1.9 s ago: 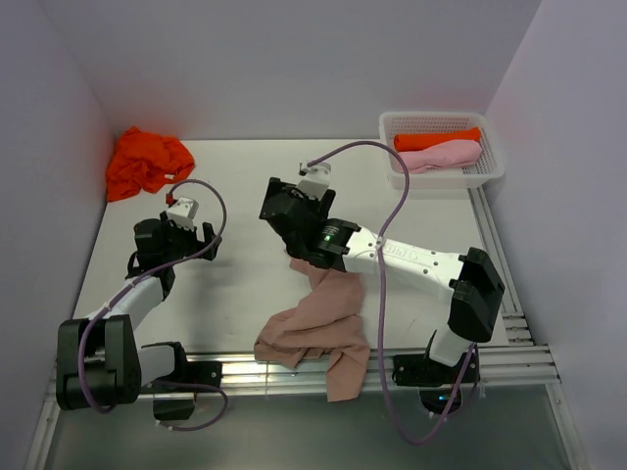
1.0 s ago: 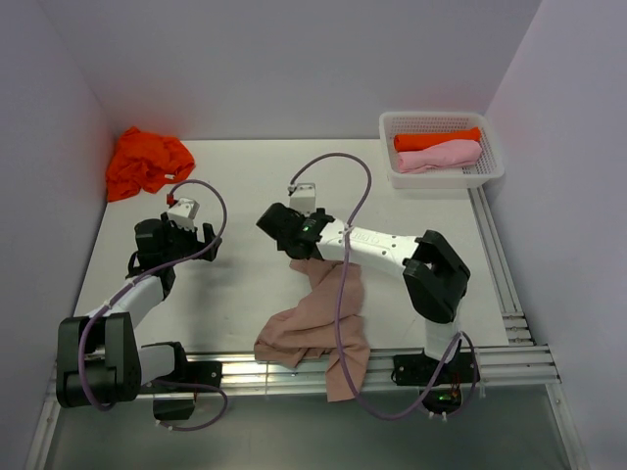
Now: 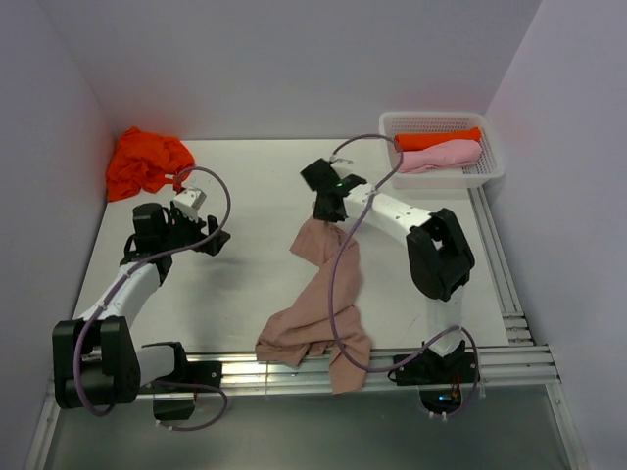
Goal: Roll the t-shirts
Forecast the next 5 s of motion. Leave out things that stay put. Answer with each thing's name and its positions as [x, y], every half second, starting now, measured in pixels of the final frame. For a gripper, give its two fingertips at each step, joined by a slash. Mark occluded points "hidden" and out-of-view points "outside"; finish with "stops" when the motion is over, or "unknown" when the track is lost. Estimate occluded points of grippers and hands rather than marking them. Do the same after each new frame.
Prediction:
dusty pink t-shirt: [321, 307] [320, 292] [319, 276] [315, 275] [311, 275] [308, 274] [308, 274] [308, 274] [308, 274] [295, 257] [291, 233]
robot's left gripper: [206, 224]/[229, 235] [242, 246]/[257, 267] [235, 229]/[255, 244] [197, 195]/[219, 198] [234, 211]/[253, 216] [248, 213]/[266, 220] [250, 208]/[268, 215] [250, 208]/[269, 212] [259, 211]/[265, 212] [246, 199]/[246, 199] [186, 166]/[186, 166]
robot's right gripper: [326, 218]/[326, 218] [354, 192]/[354, 192] [316, 178]/[316, 178] [274, 200]/[292, 203] [306, 230]/[325, 234] [314, 302]/[332, 304] [312, 320]/[330, 321] [301, 325]/[318, 325] [309, 325]/[310, 325] [323, 288]/[323, 288] [371, 216]/[371, 216]

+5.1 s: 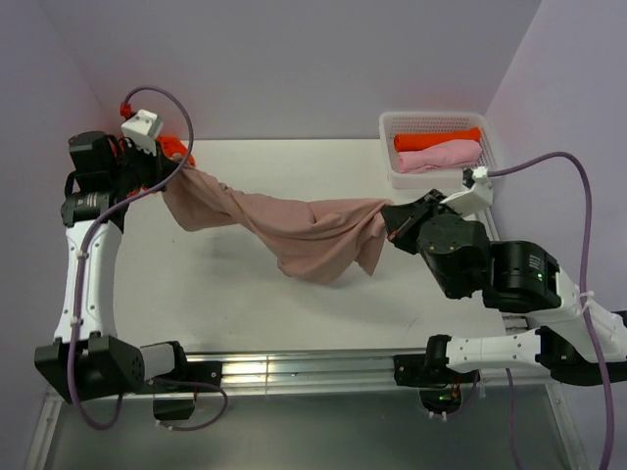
dusty pink t-shirt: [291, 226] [302, 225] [304, 237] [303, 237] [302, 238] [302, 238] [299, 236] [299, 235] [315, 234] stops
robot's left gripper: [176, 164]/[176, 164] [180, 185]/[180, 185] [208, 204]/[208, 204] [210, 204]/[210, 204] [211, 208]/[211, 208] [211, 210]/[211, 210] [211, 210]/[211, 210] [211, 212]/[211, 212] [206, 227]/[216, 234] [216, 188]/[230, 199] [271, 215]/[278, 231]
robot's right gripper: [385, 207]/[385, 207] [415, 190]/[415, 190] [389, 196]/[390, 196] [349, 218]/[369, 226] [339, 284]/[350, 289] [341, 287]/[352, 293] [345, 282]/[355, 288] [356, 235]/[356, 235] [402, 206]/[402, 206] [405, 207]/[405, 207] [401, 200]/[401, 200]

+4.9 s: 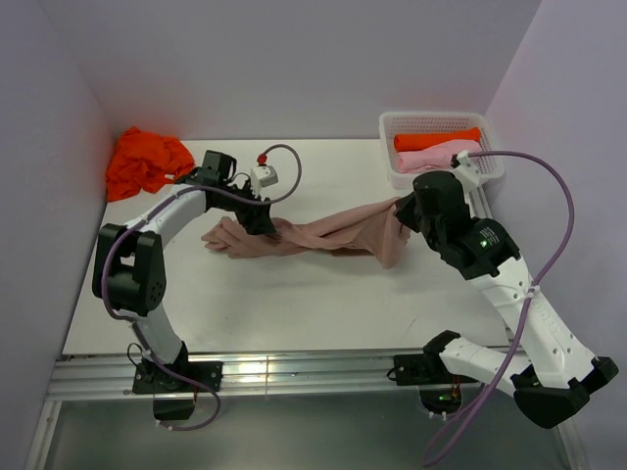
dusty pink t-shirt: [315, 233] [317, 231] [323, 231] [316, 233] [308, 236] [301, 238] stops
robot's left gripper: [267, 215]/[275, 230] [286, 211]/[293, 228] [296, 226]/[297, 230] [279, 192]/[279, 192] [206, 134]/[206, 134] [218, 262]/[221, 267] [196, 258]/[205, 266] [199, 258]/[208, 264] [201, 260]/[209, 265] [206, 266]/[207, 267] [195, 238]/[195, 238]
robot's right gripper: [401, 202]/[401, 202] [403, 197]/[403, 197] [407, 192]/[407, 192] [400, 173]/[400, 173] [396, 134]/[396, 134] [391, 232]/[391, 232] [389, 231]/[389, 231] stops

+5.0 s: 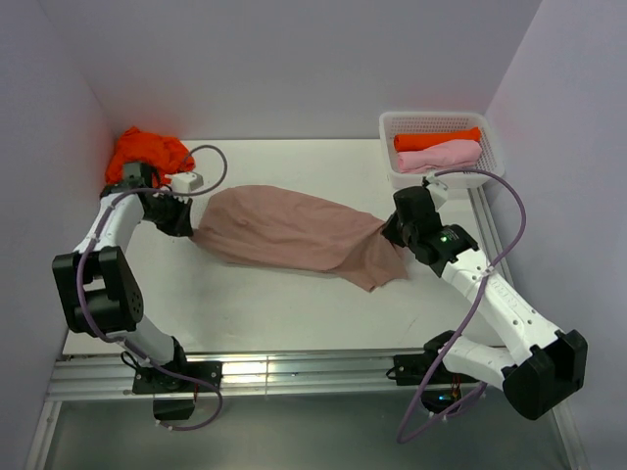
dusty pink t-shirt: [300, 233] [290, 226] [293, 225] [298, 217] [269, 213] [261, 129] [286, 171] [289, 205] [290, 216] stops
robot's left gripper: [192, 234]/[192, 234] [163, 221]/[163, 221] [151, 196]/[151, 196] [96, 145]/[96, 145] [118, 104]/[118, 104] [97, 62]/[97, 62] [147, 201]/[147, 201] [175, 259]/[175, 259] [176, 262]/[176, 262] stops
robot's right gripper: [387, 226]/[387, 226] [393, 228]/[393, 228] [407, 211]/[407, 211] [461, 173]/[461, 173] [380, 112]/[380, 112] [375, 60]/[375, 60] [387, 195]/[387, 195] [379, 232]/[383, 234] [383, 232]/[398, 242] [381, 269]/[392, 279] [379, 281]/[381, 282]

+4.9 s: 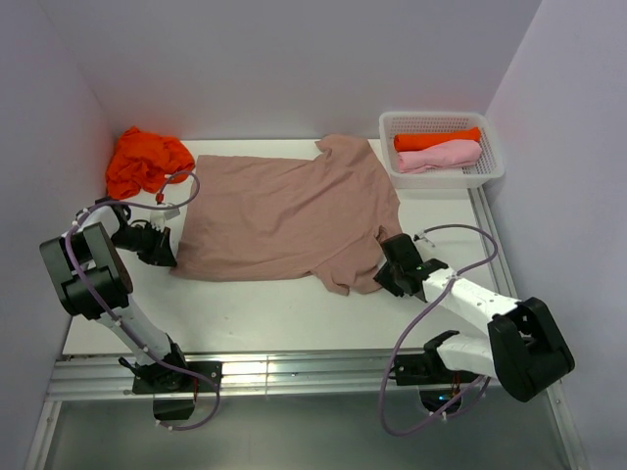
robot's left gripper: [176, 264]/[176, 264] [174, 264]/[174, 264] [170, 269]/[170, 269] [168, 282]/[168, 282] [164, 284]/[164, 284] [164, 281]/[164, 281] [166, 280]/[166, 280] stops
robot's right gripper: [378, 279]/[384, 284] [380, 272]/[380, 272] [386, 275]/[386, 275] [382, 268]/[382, 268] [362, 261]/[362, 261] [347, 273]/[361, 278] [392, 270]/[397, 274] [383, 271]/[391, 278] [397, 274]/[397, 274] [400, 282]/[409, 290] [373, 296]/[382, 303]

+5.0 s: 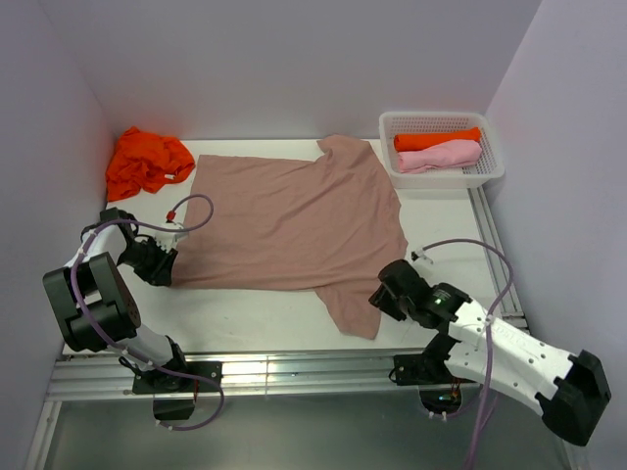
robot's left gripper: [165, 279]/[171, 283] [161, 270]/[174, 281] [161, 265]/[174, 276] [166, 264]/[174, 272] [174, 267]/[175, 268] [179, 261]/[181, 263] [187, 248]/[190, 251] [187, 247]/[191, 250] [187, 251]/[192, 254] [180, 252]/[186, 256] [171, 251]/[178, 255]
robot's right gripper: [371, 300]/[381, 306] [373, 322]/[384, 328] [366, 330]/[374, 334] [377, 328]/[377, 328] [383, 313]/[383, 313] [373, 265]/[373, 265] [366, 231]/[371, 233] [355, 246]/[366, 250] [347, 273]/[358, 277] [350, 276]/[350, 276] [328, 242]/[328, 242]

